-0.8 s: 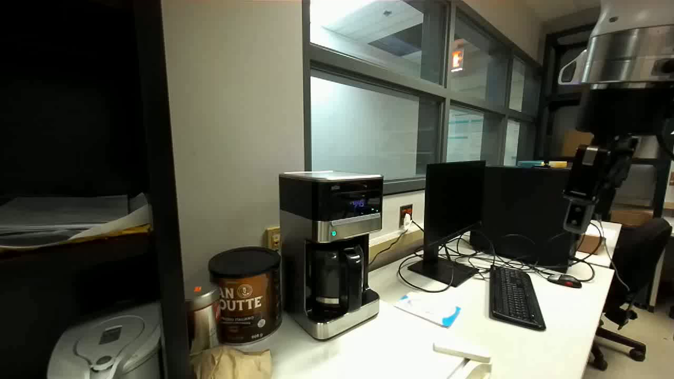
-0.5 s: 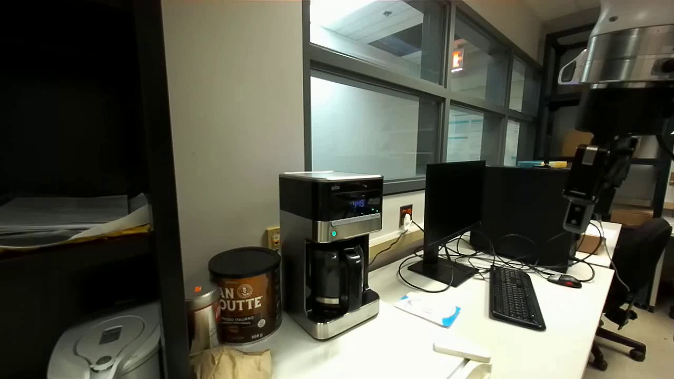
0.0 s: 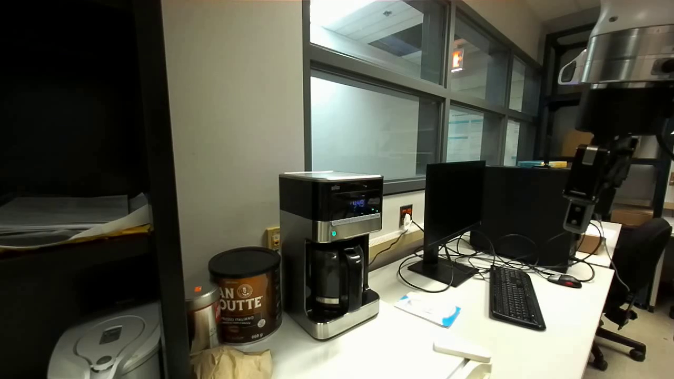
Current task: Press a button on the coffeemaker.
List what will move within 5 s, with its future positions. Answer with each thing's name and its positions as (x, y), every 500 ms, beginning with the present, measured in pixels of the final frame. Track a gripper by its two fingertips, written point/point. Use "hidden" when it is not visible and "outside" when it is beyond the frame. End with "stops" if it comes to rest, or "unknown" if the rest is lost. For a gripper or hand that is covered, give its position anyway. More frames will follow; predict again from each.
gripper: (592, 212)/(568, 228) (562, 207)/(545, 230) (500, 192)/(495, 209) (456, 189)/(456, 190) (417, 204)/(417, 204) (395, 209)/(395, 210) (386, 216)/(386, 216) (380, 216)/(380, 216) (376, 220)/(376, 220) stops

